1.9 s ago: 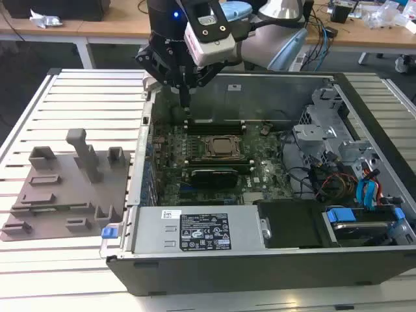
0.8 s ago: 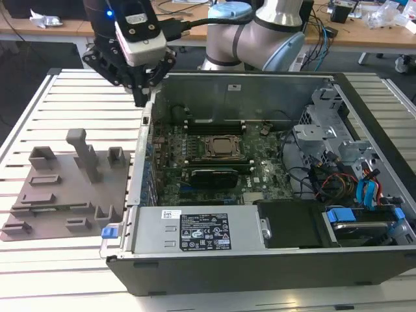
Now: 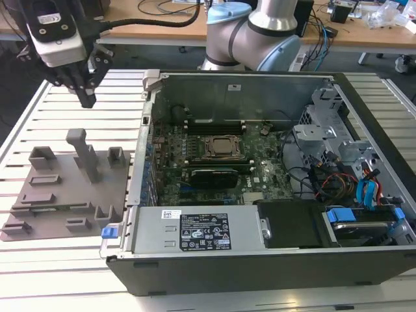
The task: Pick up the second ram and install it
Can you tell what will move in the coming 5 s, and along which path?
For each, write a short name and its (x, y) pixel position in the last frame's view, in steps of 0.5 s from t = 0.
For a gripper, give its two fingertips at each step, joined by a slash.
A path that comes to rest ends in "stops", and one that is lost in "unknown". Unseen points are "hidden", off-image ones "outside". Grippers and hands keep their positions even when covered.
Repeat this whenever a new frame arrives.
gripper: (93, 105)/(93, 105) (71, 106)/(70, 106) (50, 108)/(50, 108) (35, 119)/(35, 119) (26, 136)/(26, 136) (22, 145)/(22, 145) stops

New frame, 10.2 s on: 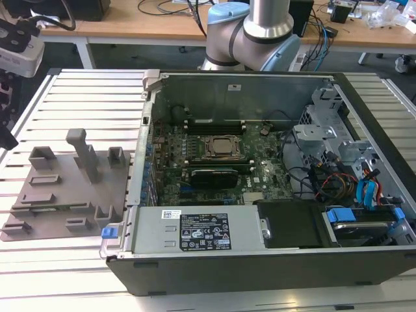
gripper: (14, 145)/(14, 145) (14, 145)/(14, 145) (14, 145)/(13, 145) (13, 146)/(13, 146) (13, 146)/(13, 146) (16, 142)/(9, 150) (20, 141)/(9, 155) (28, 150)/(18, 163) (32, 156)/(23, 169) (35, 160)/(26, 173) (38, 164)/(29, 177)

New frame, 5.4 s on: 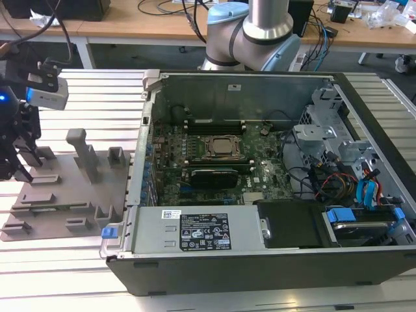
gripper: (39, 166)/(30, 179) (40, 167)/(31, 180) (41, 169)/(33, 182) (42, 171)/(35, 184) (44, 173)/(36, 186) (45, 176)/(38, 189) (46, 179)/(40, 192) (47, 182)/(43, 195) (49, 185)/(45, 198) (51, 188)/(47, 200) (53, 190)/(49, 203)

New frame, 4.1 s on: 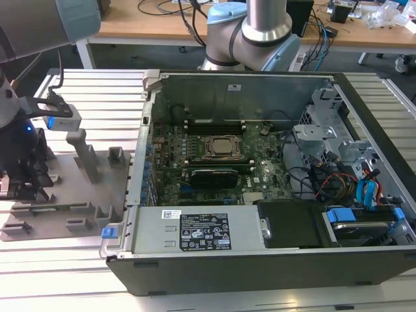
gripper: (49, 186)/(45, 198) (51, 188)/(47, 201) (53, 191)/(50, 203) (55, 194)/(52, 206) (56, 195)/(52, 208) (55, 198)/(52, 210) (57, 200)/(54, 212) (56, 205)/(55, 207) stops

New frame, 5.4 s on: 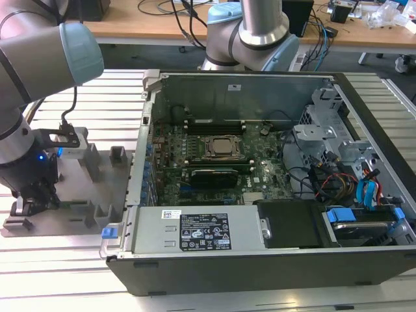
green RAM stick: (53, 204) (53, 205) (53, 205) (53, 205) (53, 205) (53, 205) (46, 199) (41, 195) (37, 190) (32, 182) (27, 175)
gripper: (56, 204)/(56, 206) (56, 204)/(56, 206) (56, 204)/(56, 206) (56, 204)/(56, 206) (56, 204)/(56, 206) (56, 204)/(55, 206) (51, 197)/(50, 199) (48, 193)/(47, 195) (45, 188)/(44, 190) (40, 182)/(39, 184) (36, 177)/(35, 179)

